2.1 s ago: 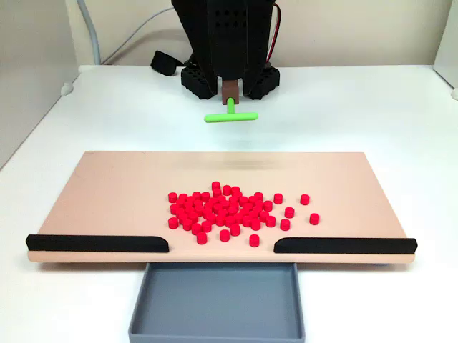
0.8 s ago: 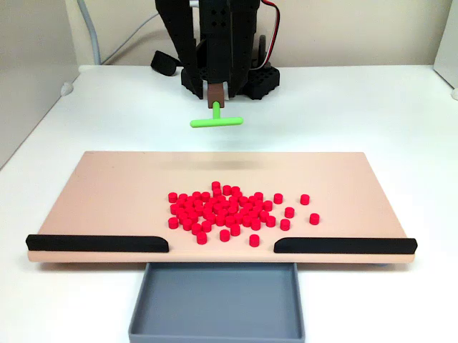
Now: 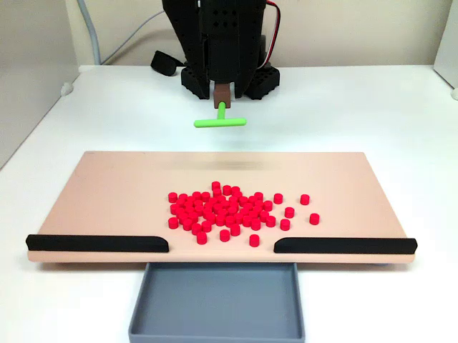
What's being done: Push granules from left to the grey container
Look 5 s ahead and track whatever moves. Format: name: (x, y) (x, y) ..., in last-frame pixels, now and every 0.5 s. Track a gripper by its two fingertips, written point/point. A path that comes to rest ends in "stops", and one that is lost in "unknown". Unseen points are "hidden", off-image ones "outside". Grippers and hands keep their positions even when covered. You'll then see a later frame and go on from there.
green T-shaped pusher with brown handle: (221, 108) (249, 114) (277, 121) (312, 131) (351, 145) (356, 160) (361, 185) (359, 199) (352, 202) (346, 205) (342, 206)
black robot gripper: (209, 97)/(236, 96) (246, 100)/(272, 105) (284, 102)/(307, 113) (327, 110)/(349, 125) (370, 124)/(390, 143) (381, 140)/(397, 162) (389, 165)/(405, 188) (388, 179)/(403, 204) (382, 183)/(395, 208) (376, 186)/(388, 211) (372, 187)/(384, 212)

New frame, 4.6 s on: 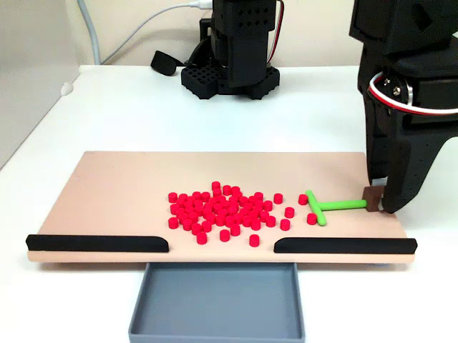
green T-shaped pusher with brown handle: (345, 205) (341, 206) (337, 207) (330, 207) (325, 205) (321, 206) (317, 207) (311, 208) (306, 209) (301, 208) (296, 208)
black robot gripper: (375, 186)/(386, 212) (372, 187)/(384, 212) (367, 188)/(379, 214) (360, 188)/(372, 214) (355, 187)/(367, 212) (351, 187)/(363, 212) (347, 187)/(358, 213) (341, 188)/(353, 213) (335, 188)/(347, 213) (330, 187)/(343, 213) (325, 186)/(338, 212)

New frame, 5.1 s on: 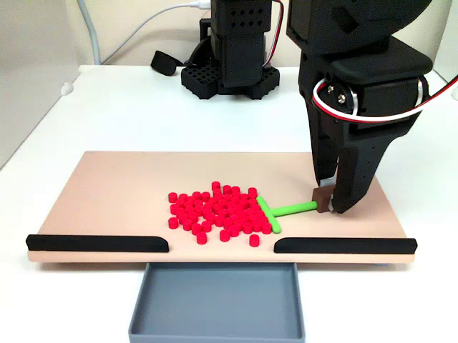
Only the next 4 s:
green T-shaped pusher with brown handle: (296, 208) (293, 209) (291, 211) (288, 211) (331, 148) (306, 93) (260, 89) (238, 93) (233, 96)
black robot gripper: (323, 186)/(337, 212) (320, 186)/(335, 212) (317, 187)/(332, 212) (314, 187)/(329, 212) (350, 126)/(373, 145) (307, 77)/(334, 83) (253, 77)/(281, 79) (227, 82)/(255, 83) (221, 85)/(249, 86)

